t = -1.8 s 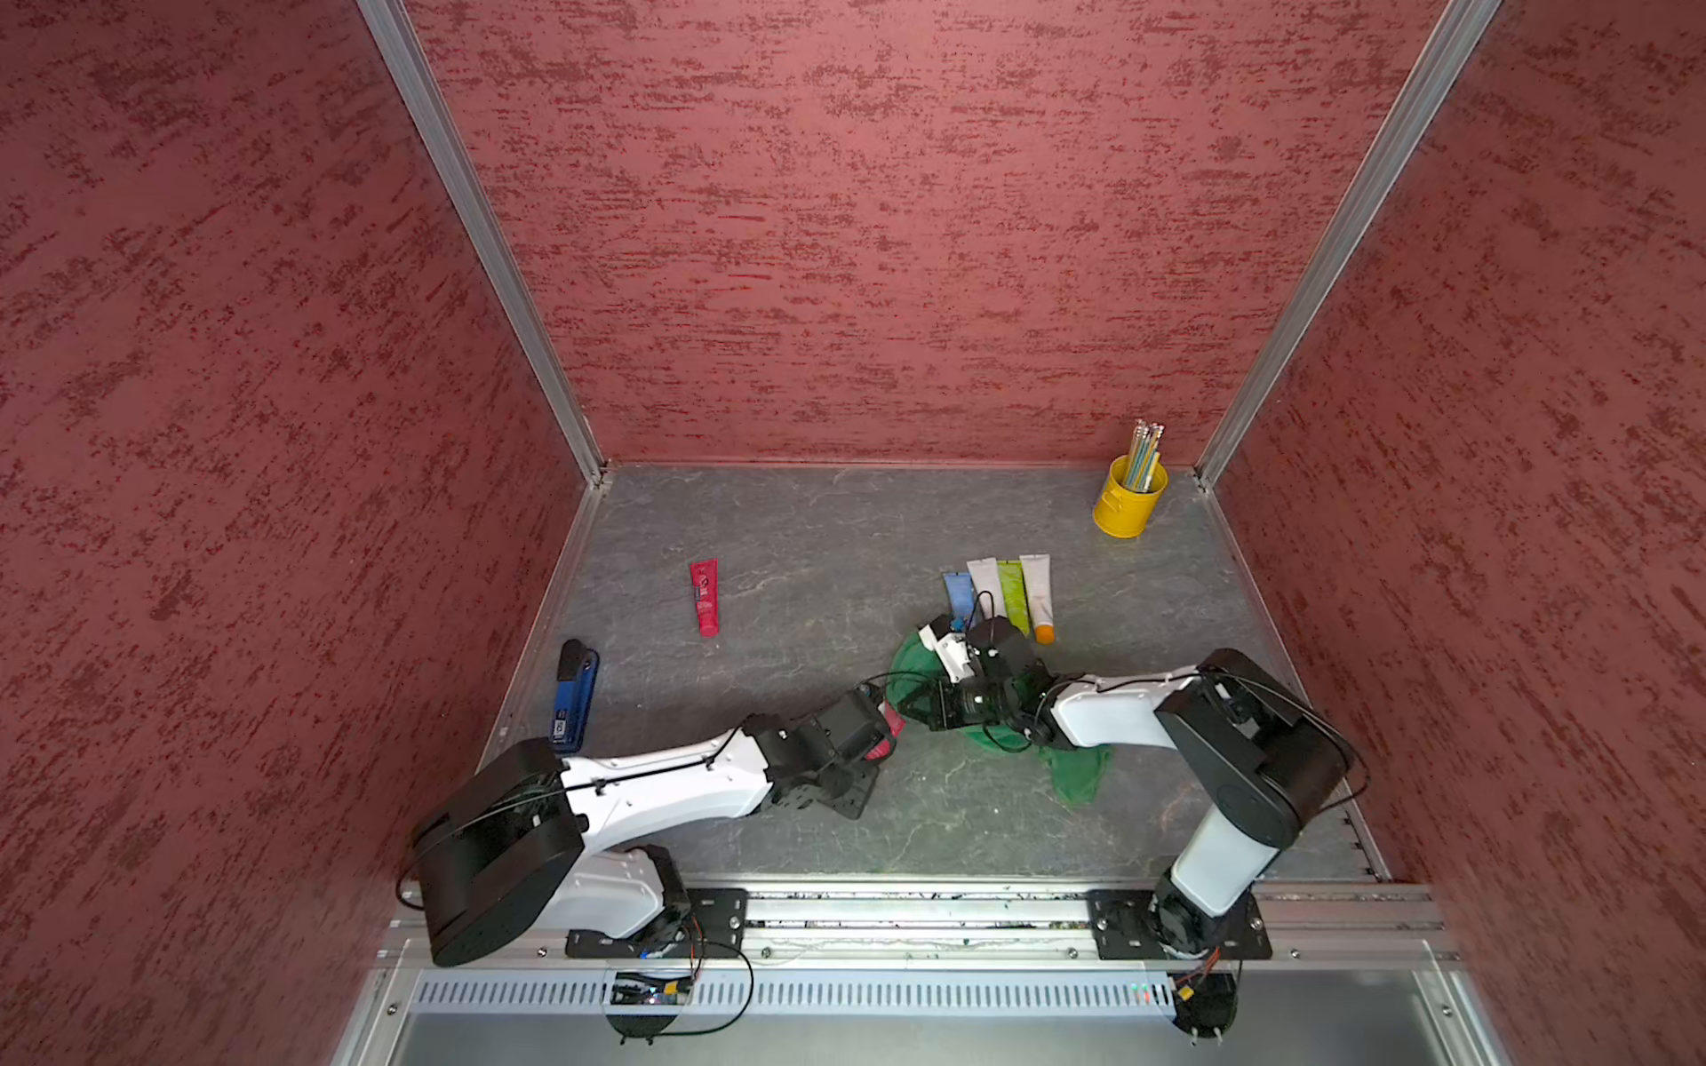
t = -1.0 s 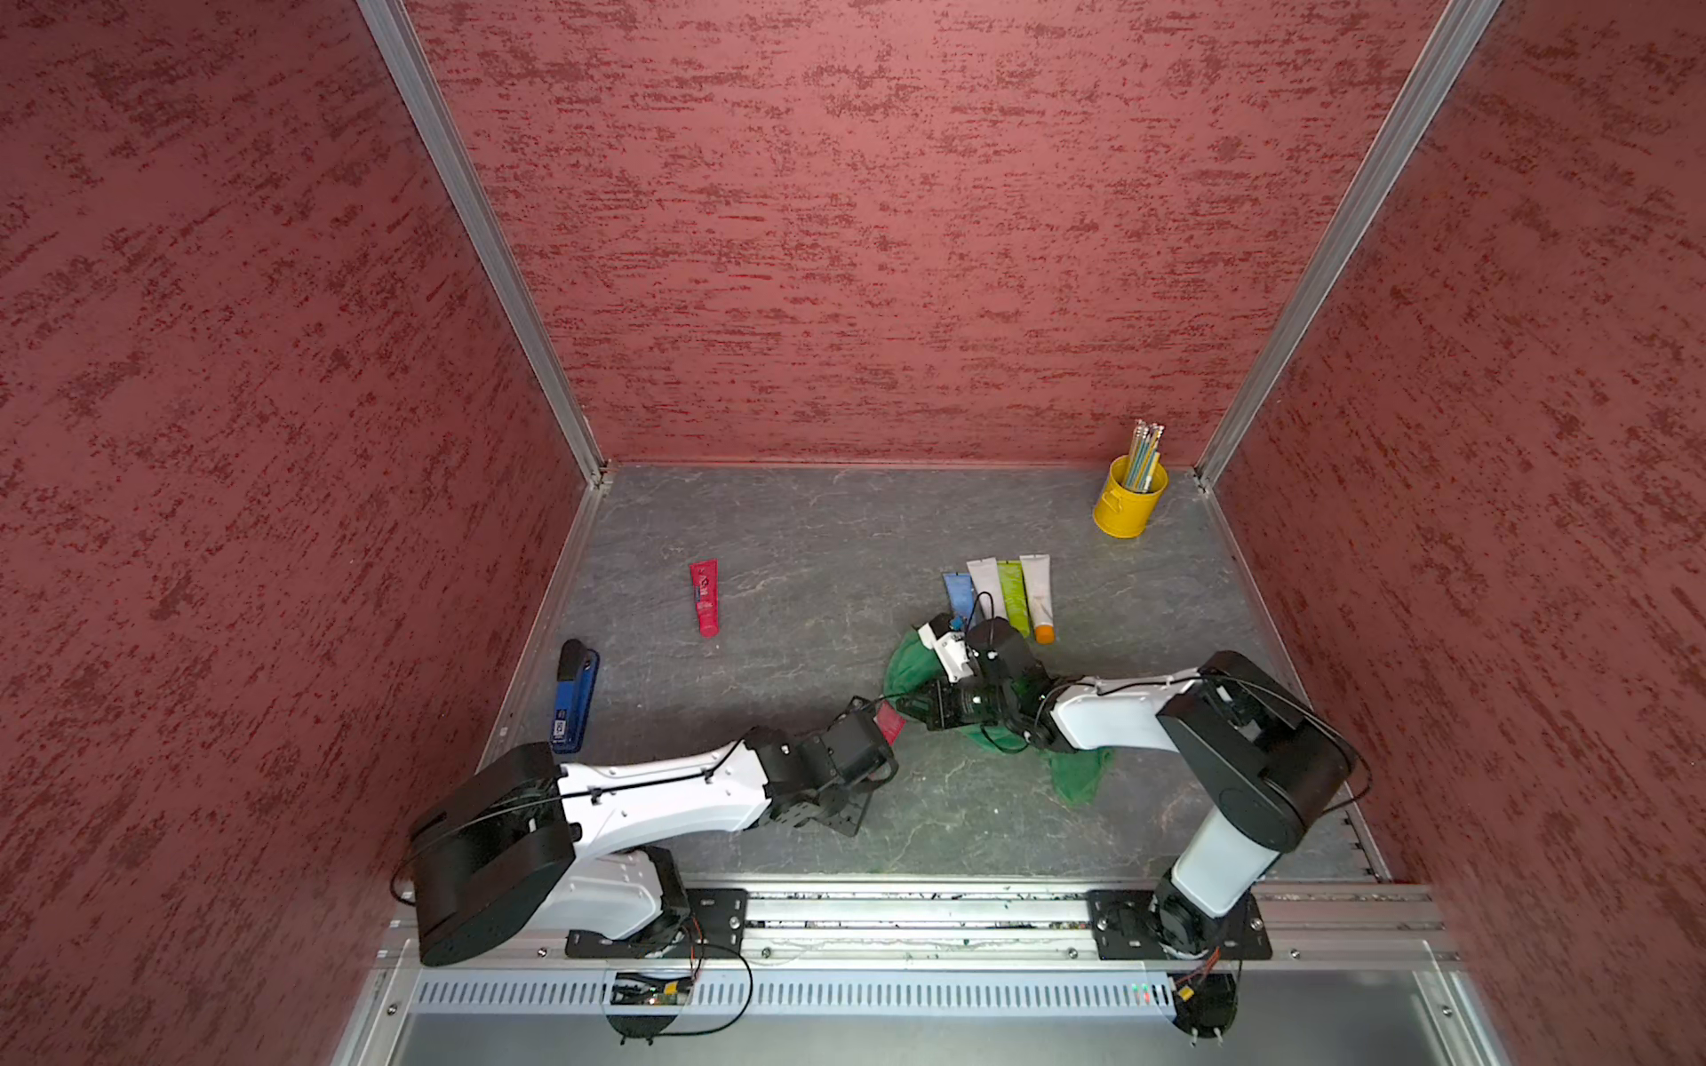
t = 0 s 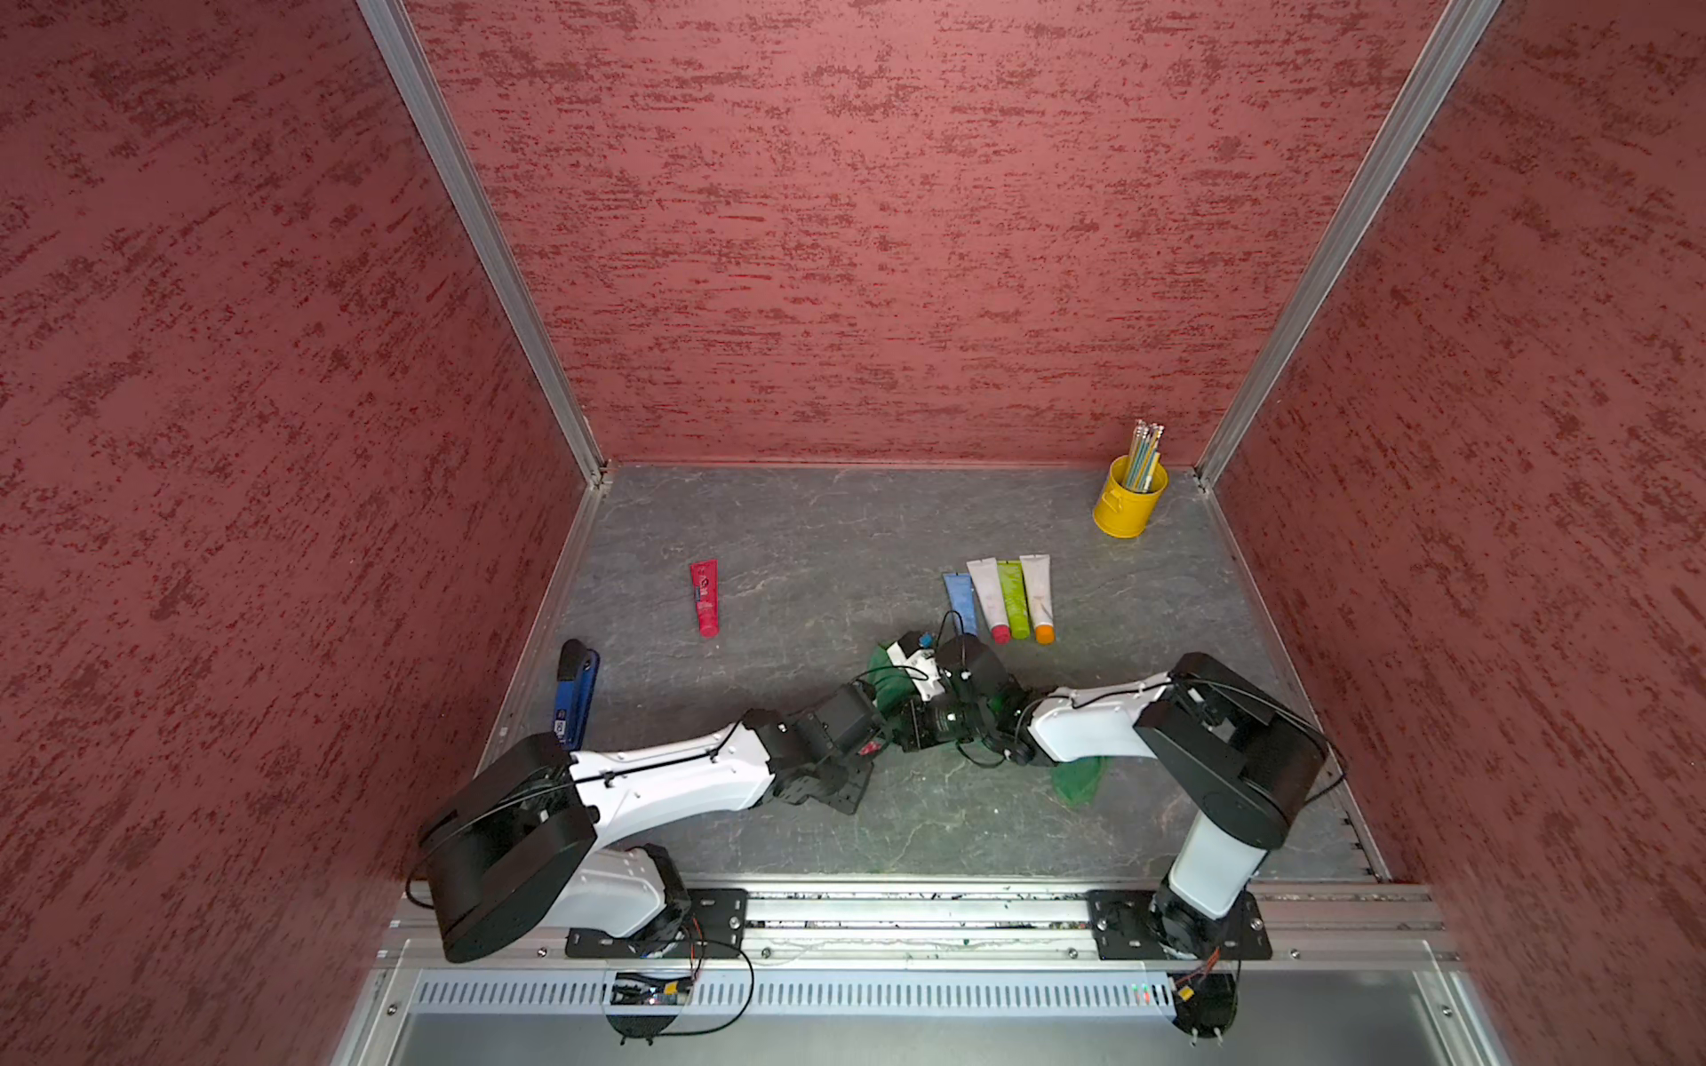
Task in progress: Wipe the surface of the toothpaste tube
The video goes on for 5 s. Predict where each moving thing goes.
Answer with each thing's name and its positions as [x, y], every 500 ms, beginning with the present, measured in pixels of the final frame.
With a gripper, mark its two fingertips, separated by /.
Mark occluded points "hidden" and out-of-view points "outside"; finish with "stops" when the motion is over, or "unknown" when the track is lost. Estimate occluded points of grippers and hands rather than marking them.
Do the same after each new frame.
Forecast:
robot's right gripper: [875, 724]/[876, 723] [891, 692]/[892, 692] [868, 722]/[869, 722] [896, 688]/[897, 688] [866, 733]/[867, 732] [901, 696]/[902, 696] [872, 747]/[872, 747] [893, 708]/[894, 708] [876, 721]/[877, 721] [884, 722]/[885, 722] [901, 690]/[902, 690]

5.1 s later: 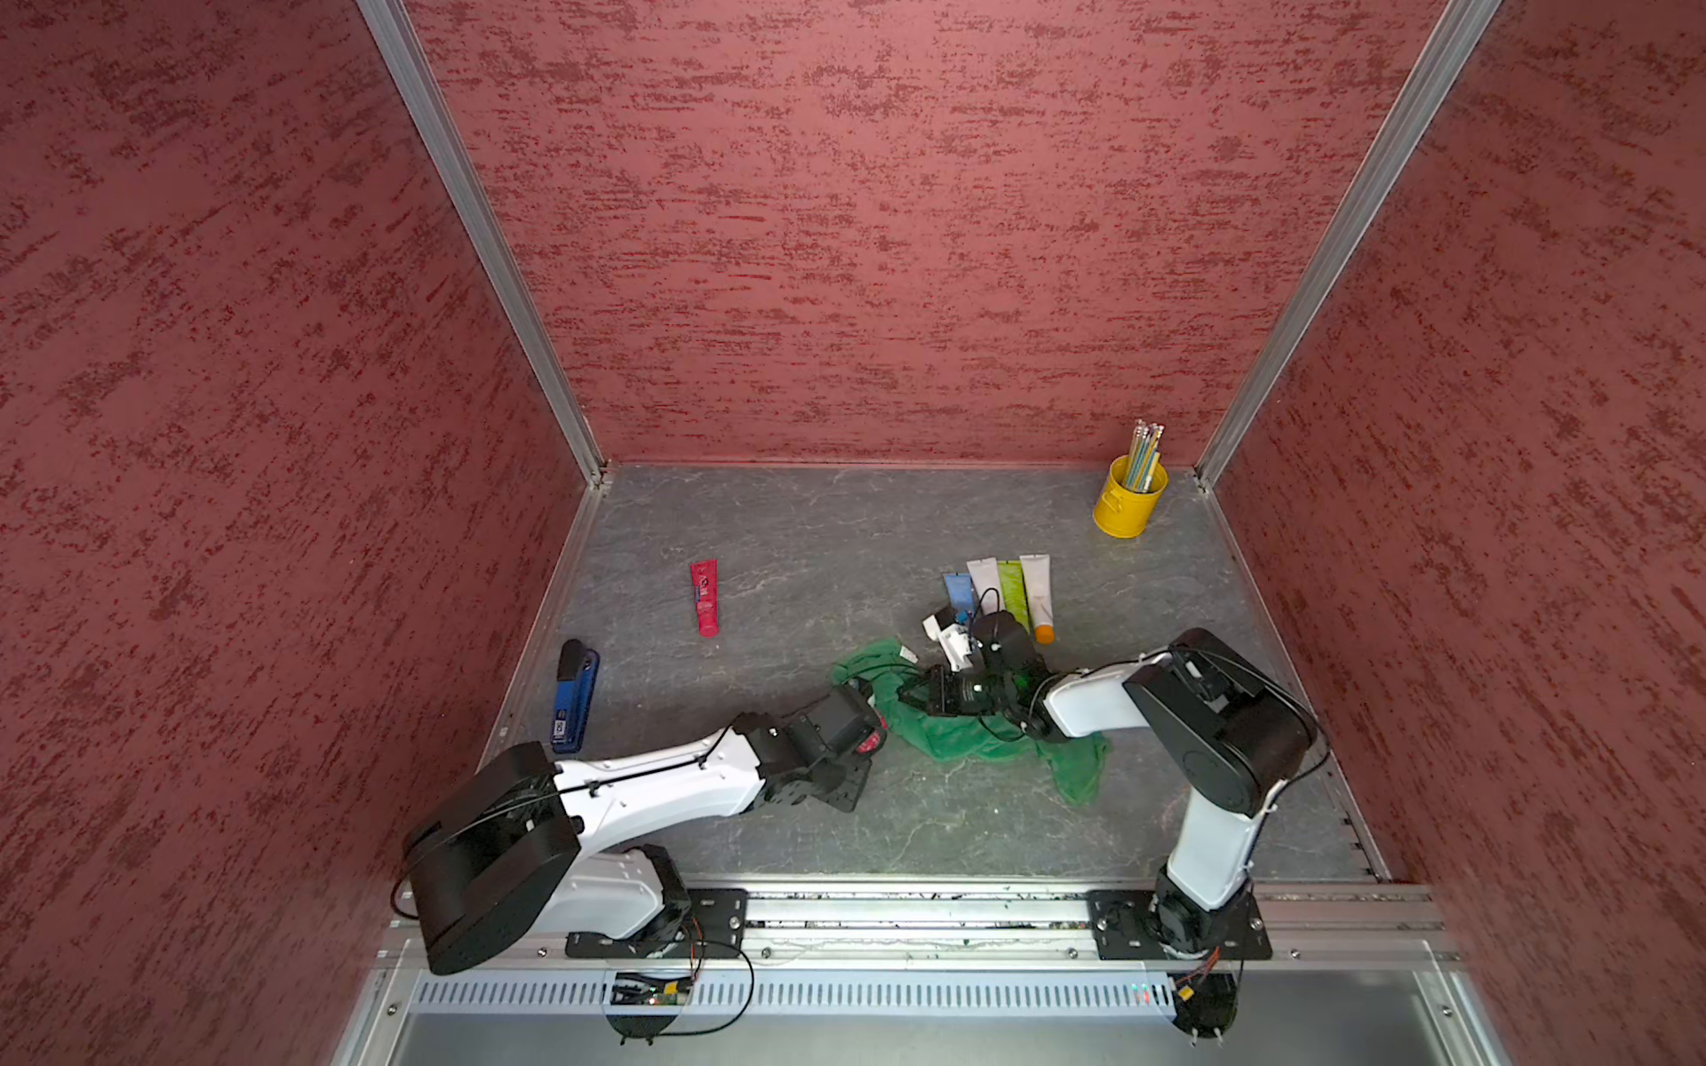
red toothpaste tube: [877, 730] [880, 725] [877, 733] [877, 733] [879, 731] [876, 734] [874, 736] [874, 738] [871, 735] [830, 682] [847, 640]
robot's left gripper: [842, 771]/[857, 778] [844, 773]/[859, 780] [841, 776]/[856, 784] [842, 777]/[857, 784] [844, 773]/[859, 781] [839, 780]/[854, 788] [844, 774]/[859, 782] [840, 779]/[855, 787] [838, 779]/[853, 786] [804, 734]/[820, 736] [827, 677]/[842, 677]
robot's right gripper: [902, 690]/[902, 690] [906, 656]/[907, 656] [870, 718]/[871, 718] [865, 732]/[865, 732] [898, 682]/[899, 682] [859, 733]/[860, 733] [903, 680]/[904, 680] [884, 710]/[884, 710] [886, 718]/[887, 718] [936, 715]/[937, 715] [927, 754]/[928, 753]

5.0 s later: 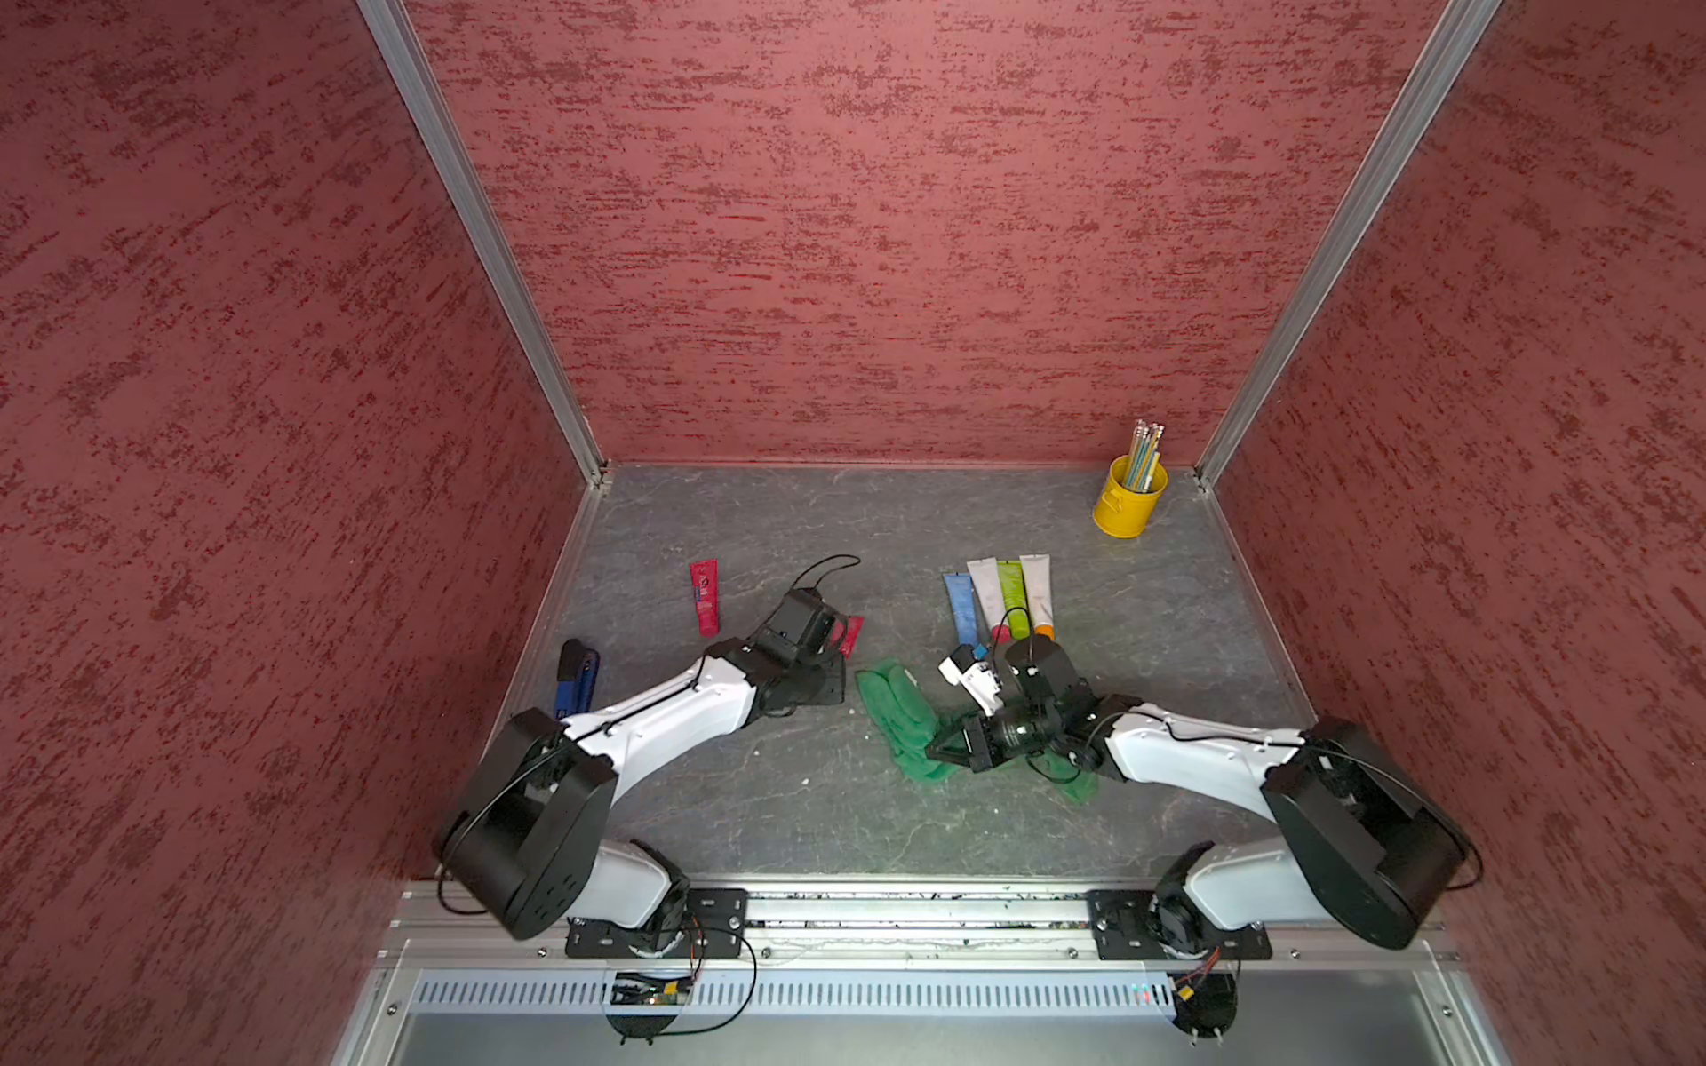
red toothpaste tube: [842, 642] [909, 610] [925, 609] [927, 604] [926, 605] [925, 608] [927, 606] [936, 606] stops
robot's left gripper: [822, 681]/[837, 680] [894, 657]/[908, 657] [887, 622]/[902, 621] [902, 635]/[928, 632] [899, 612]/[918, 610] [900, 617]/[911, 615] [920, 621]/[933, 620] [935, 619]/[948, 617] [940, 625]/[953, 624] [941, 634]/[951, 634] [924, 618]/[955, 618]
robot's right gripper: [928, 752]/[928, 752] [923, 758]/[924, 757] [901, 727]/[901, 727] [897, 733]/[898, 733] [902, 721]/[902, 721] [888, 701]/[888, 701] stops

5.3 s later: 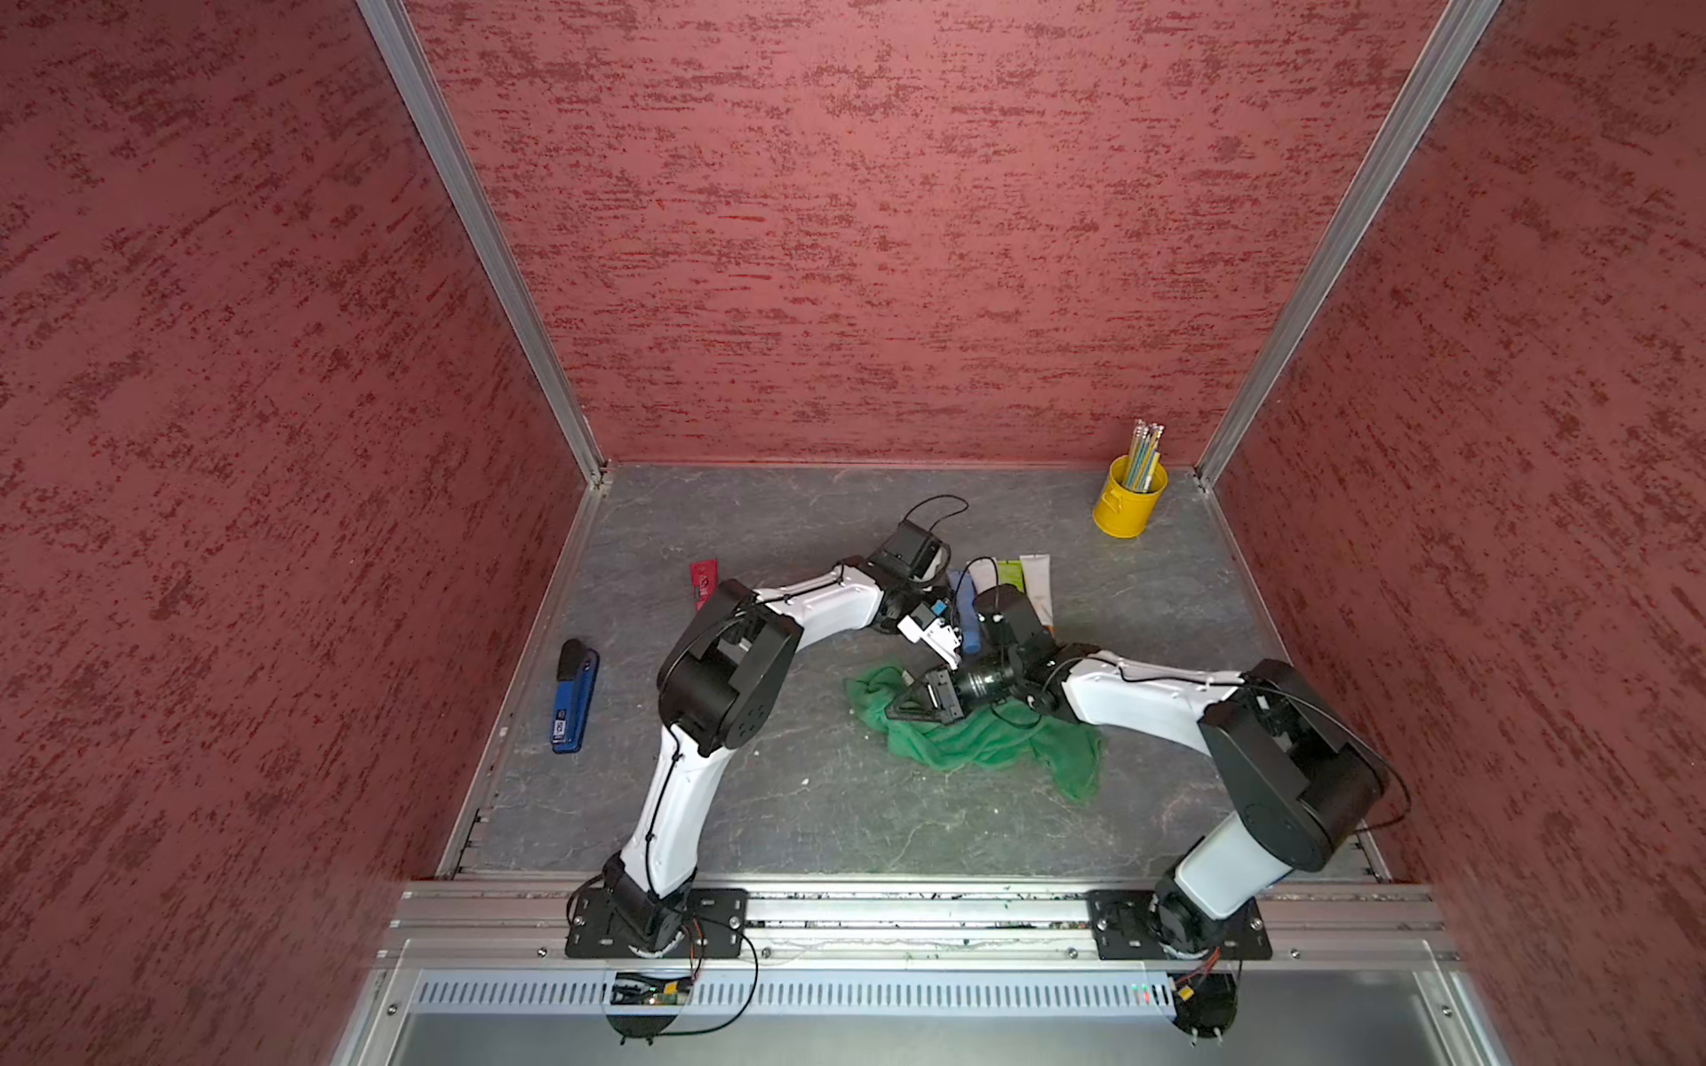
red toothpaste tube: [704, 597] [704, 597] [704, 597] [704, 597] [705, 598] [706, 599] [715, 613] [774, 666] [833, 720] [861, 707] [873, 717]
robot's left gripper: [925, 620]/[957, 621] [926, 616]/[944, 618] [906, 608]/[921, 608] [811, 590]/[838, 587] [692, 622]/[721, 611] [689, 618]/[714, 608] [695, 620]/[710, 615] [769, 640]/[784, 640] [842, 724]/[856, 729] [825, 759]/[850, 769] [832, 764]/[848, 771]
robot's right gripper: [888, 711]/[888, 711] [888, 711]/[888, 711] [888, 711]/[888, 711] [892, 712]/[893, 712] [906, 692]/[907, 692] [906, 688]/[907, 688] [907, 688]/[907, 688] [939, 674]/[940, 674] [971, 648]/[972, 648] [979, 635]/[980, 635] [946, 629]/[946, 629]

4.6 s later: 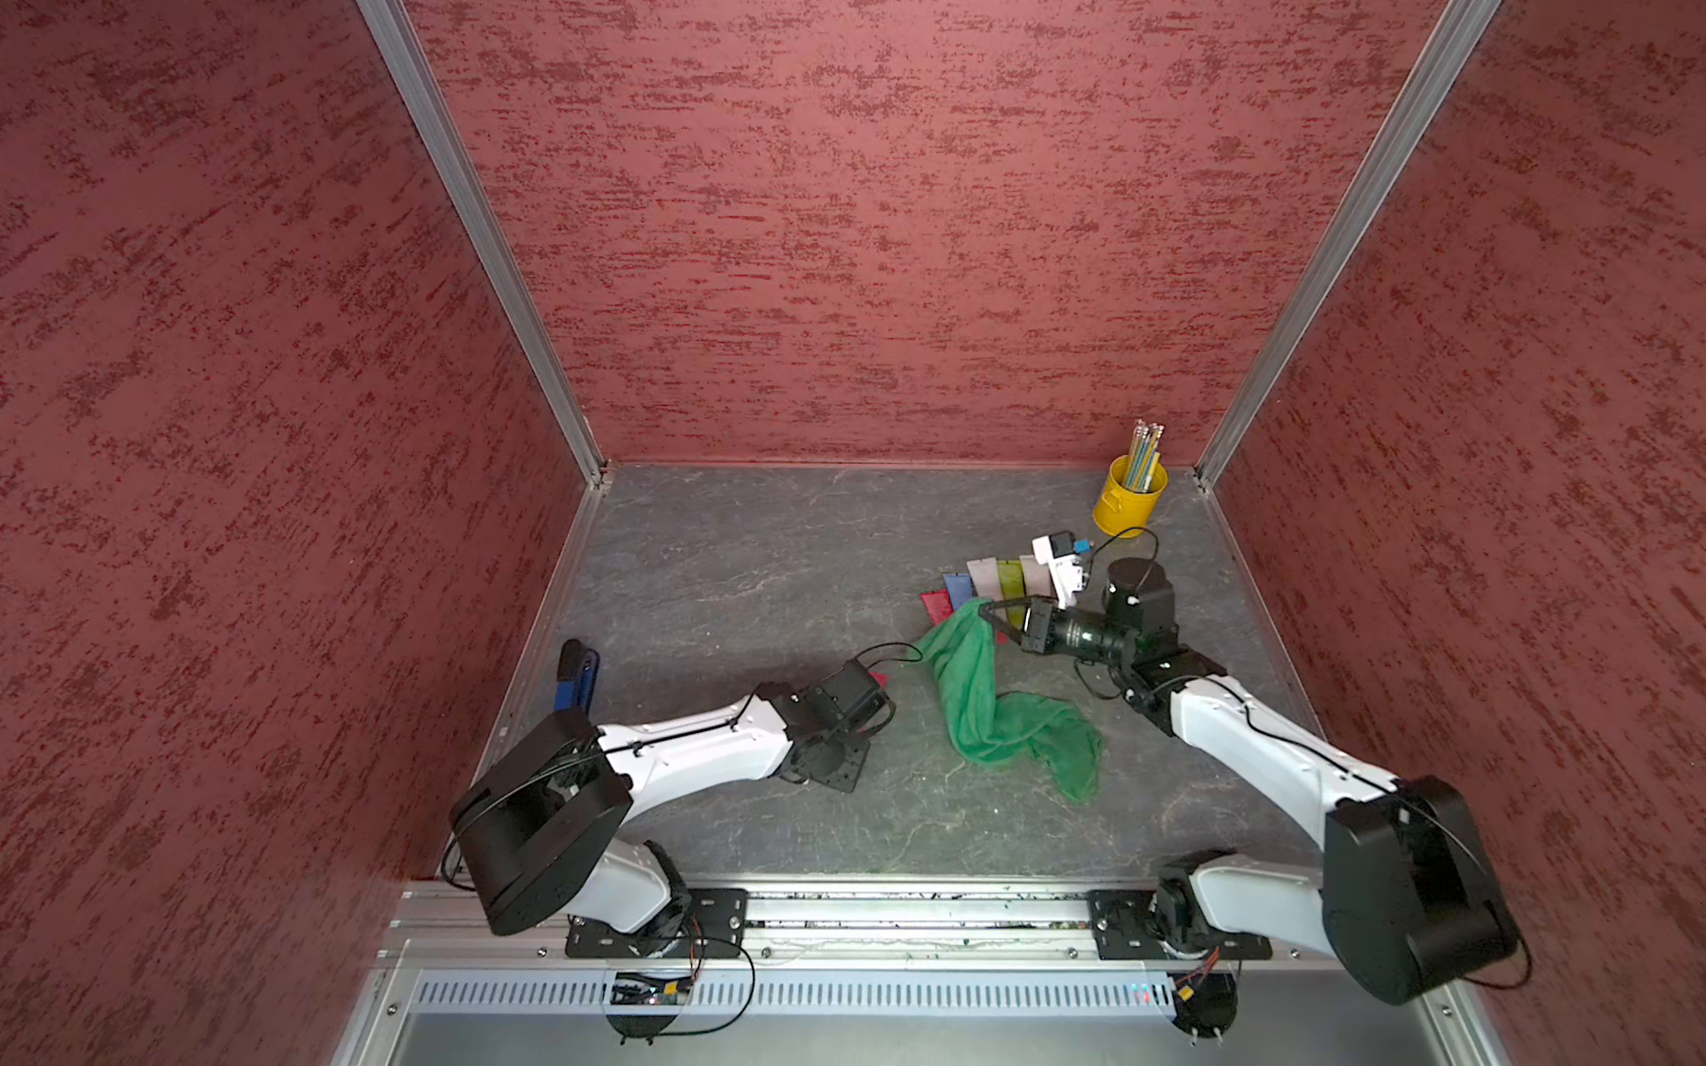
green cloth: [1005, 706] [1005, 708] [994, 709] [983, 715] [981, 712] [979, 711] [976, 714] stops
robot's right gripper: [984, 608]/[984, 608] [931, 643]/[932, 643] [891, 698]/[892, 698] [879, 725]/[880, 725] [879, 720]/[880, 720] [889, 692]/[890, 691] [875, 720]/[876, 720] [891, 689]/[892, 689] [863, 738]/[864, 738] [892, 689]/[892, 689] [865, 744]/[865, 744]

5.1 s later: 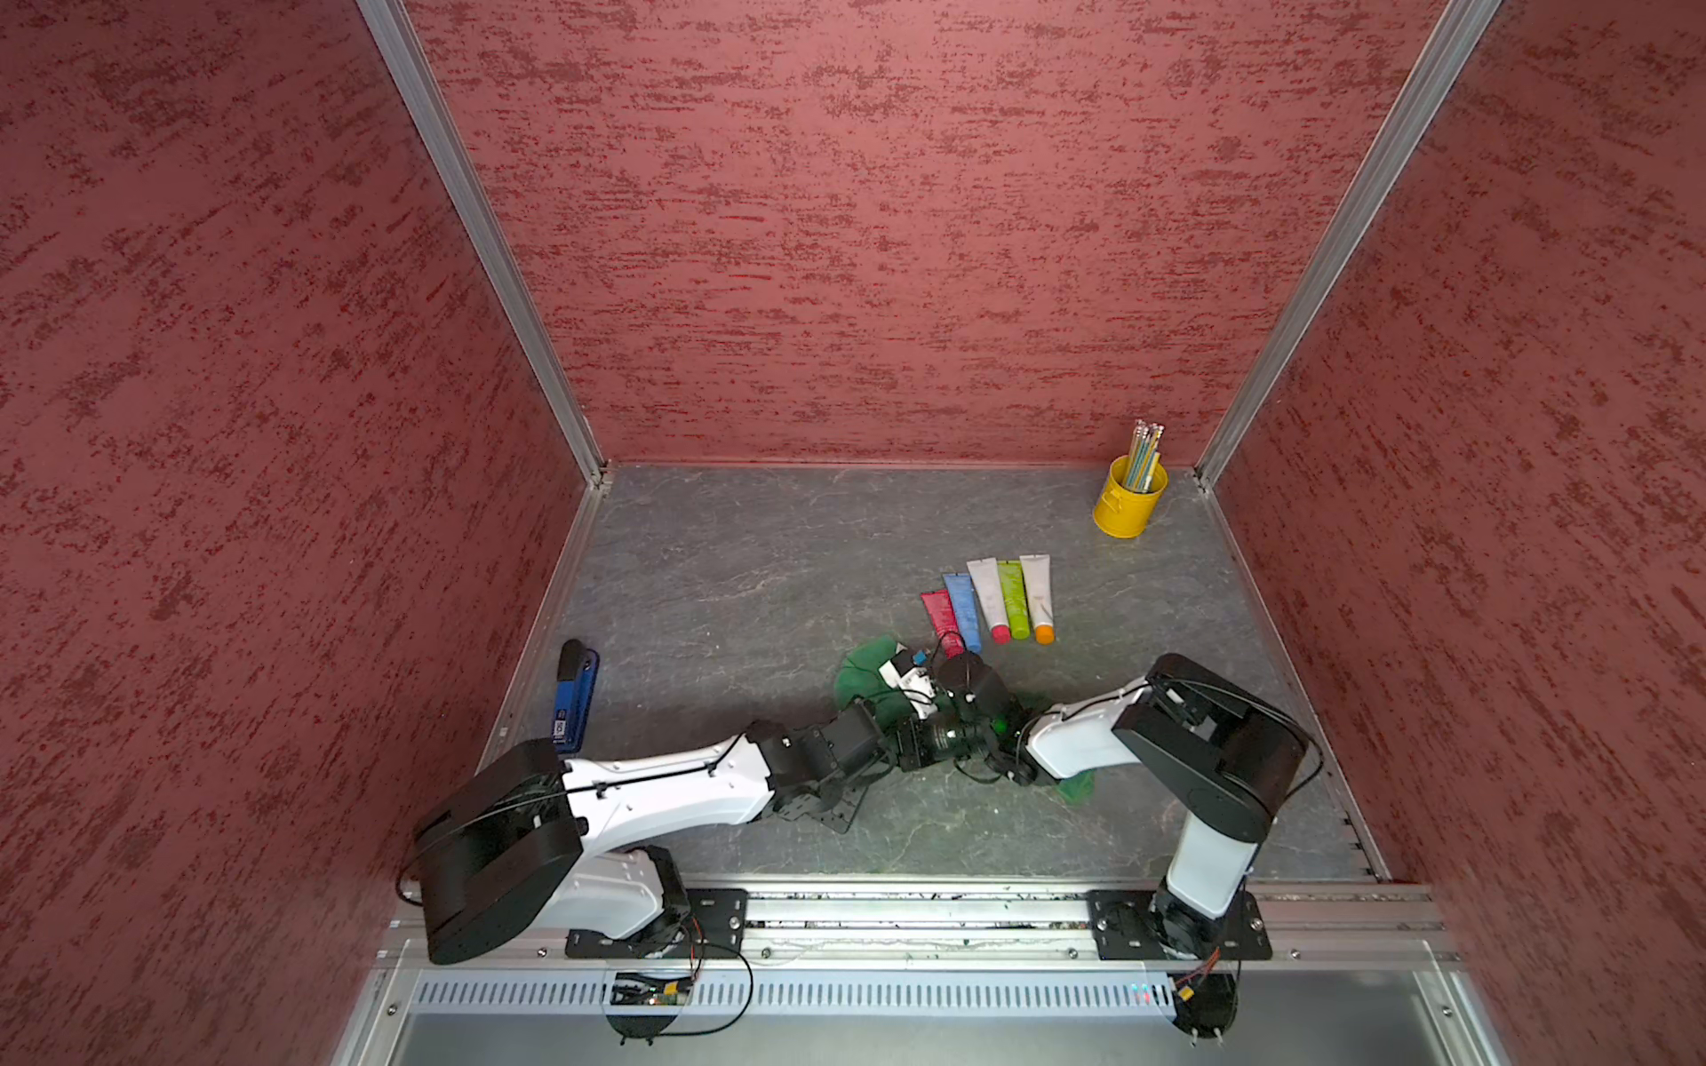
robot's right gripper: [862, 751]/[863, 750] [896, 681]/[897, 681] [866, 738]/[867, 738] [892, 700]/[893, 701] [896, 685]/[897, 685] [870, 730]/[871, 729] [864, 749]/[865, 749] [896, 670]/[897, 670] [885, 699]/[886, 699] [860, 746]/[861, 746] [894, 678]/[895, 678]

